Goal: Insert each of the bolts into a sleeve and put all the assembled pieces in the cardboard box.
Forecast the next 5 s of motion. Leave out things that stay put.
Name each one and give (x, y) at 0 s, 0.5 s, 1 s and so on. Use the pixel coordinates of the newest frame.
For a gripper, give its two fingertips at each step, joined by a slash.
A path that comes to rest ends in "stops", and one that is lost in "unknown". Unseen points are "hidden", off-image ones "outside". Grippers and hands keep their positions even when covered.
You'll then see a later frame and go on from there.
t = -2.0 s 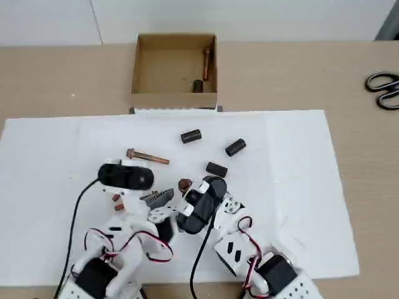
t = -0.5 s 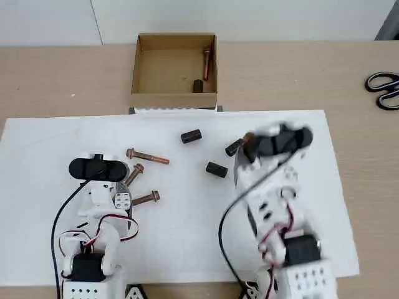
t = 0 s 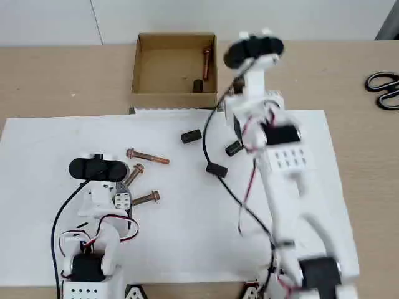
copper bolt: (239, 88) (205, 60) hidden hidden hidden hidden (190, 78) stops
black sleeve: (238, 88) hidden hidden hidden hidden hidden (195, 73) stops
black sleeve: (198, 87) (198, 87) hidden hidden hidden hidden hidden hidden hidden (209, 87) (209, 87)
right gripper: (233, 91)/(247, 88) (200, 64)/(213, 60) (190, 67)/(200, 72) (186, 70)/(200, 59) (188, 69)/(203, 62) (193, 80)/(209, 72) (201, 98)/(218, 92) (208, 126)/(225, 121) (214, 152)/(230, 145) (213, 171)/(225, 156) (214, 177)/(223, 159)

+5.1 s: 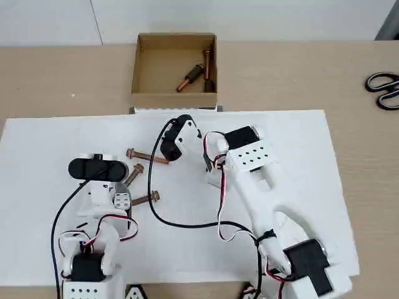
left gripper: (116, 166)/(125, 165) (116, 166)/(125, 165) (116, 166)/(125, 165) (116, 166)/(125, 165) (116, 166)/(125, 165) (107, 165)/(115, 167) (109, 176)/(120, 183) (112, 177)/(127, 189) (120, 172)/(137, 185) (128, 171)/(142, 183) (132, 169)/(139, 174)
right gripper: (214, 178)/(223, 159) (213, 177)/(220, 160) (213, 175)/(218, 163) (211, 168)/(216, 156) (236, 165)/(244, 154) (295, 185)/(307, 178) (313, 199)/(327, 197) (318, 202)/(332, 199) stops

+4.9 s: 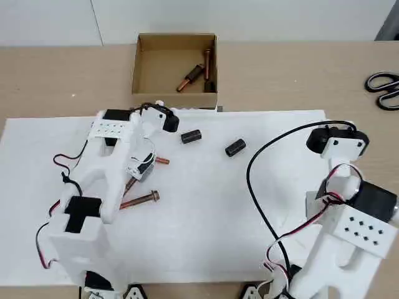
copper bolt: (132, 181) (130, 159) (114, 149) (118, 155) (122, 161) (126, 166) (153, 169) (163, 171) (167, 175) (163, 171) (166, 176)
black sleeve: hidden hidden (325, 188) (280, 189) (235, 190) (190, 191) (180, 194) (183, 192) stops
left gripper: (132, 173)/(140, 179) (130, 151)/(138, 156) (115, 137)/(123, 142) (114, 143)/(123, 146) (113, 149)/(123, 149) (112, 155)/(123, 153) (138, 158)/(149, 154) (146, 159)/(158, 155) (151, 162)/(164, 158) (146, 158)/(159, 154) (150, 162)/(163, 158)
right gripper: (319, 202)/(332, 199) (323, 197)/(338, 197) (318, 191)/(333, 191) (273, 193)/(288, 190) (229, 195)/(243, 190) (185, 197)/(198, 190) (175, 201)/(187, 191) (177, 198)/(190, 187) stops

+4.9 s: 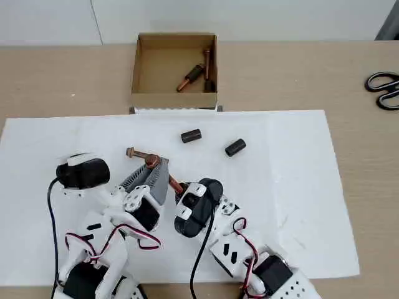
copper bolt: (166, 176) (166, 175) (172, 179) (179, 193) (184, 194) (187, 193) (231, 171) (237, 126) (223, 80) (206, 57) hidden
black sleeve: (184, 191) (185, 191) (185, 191) (183, 195) (184, 193) (186, 192) (230, 172) (235, 127) (222, 82) (206, 59) hidden
left gripper: (150, 163)/(163, 158) (150, 161)/(163, 156) (158, 168)/(171, 164) (168, 185)/(181, 183) (165, 182)/(183, 193) (142, 170)/(180, 179) (105, 164)/(120, 165) (104, 166)/(114, 166) stops
right gripper: (178, 197)/(191, 187) (179, 197)/(191, 186) (179, 197)/(191, 186) (177, 200)/(190, 189) (178, 198)/(190, 187) (180, 197)/(192, 186) (223, 174)/(237, 169) (228, 130)/(243, 127) (215, 86)/(230, 82) (200, 64)/(212, 61) (197, 67)/(211, 64)

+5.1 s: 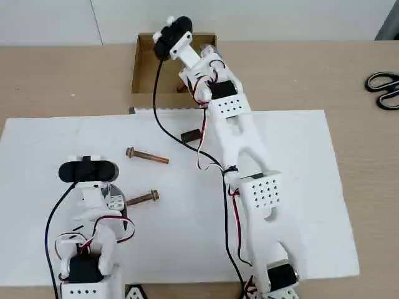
right gripper: (196, 69)/(211, 64) (197, 68)/(214, 62) (204, 85)/(220, 78) (208, 100)/(225, 95) (219, 120)/(237, 121) (224, 133)/(241, 141) (228, 138)/(243, 149) (230, 139)/(244, 151) (231, 140)/(241, 152) (234, 140)/(242, 152) (256, 139)/(265, 149)

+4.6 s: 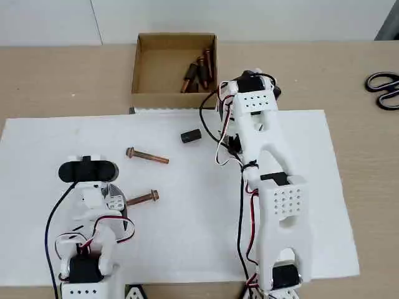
copper bolt: (137, 201) (137, 201) (137, 201) (137, 201) (137, 201) (137, 201) (137, 201) (137, 201) (137, 201) (137, 197) (131, 182)
left gripper: (106, 168)/(115, 168) (105, 168)/(114, 167) (104, 167)/(113, 167) (103, 167)/(113, 168) (110, 169)/(120, 174) (119, 175)/(129, 185) (130, 183)/(138, 197) (139, 190)/(146, 206) (141, 191)/(147, 202) (142, 191)/(145, 198) (136, 173)/(142, 180)
right gripper: (235, 140)/(243, 151) (259, 139)/(268, 149) (283, 138)/(294, 146) (295, 171)/(306, 178) (301, 187)/(312, 194) (304, 191)/(316, 198) (307, 192)/(319, 199) stops

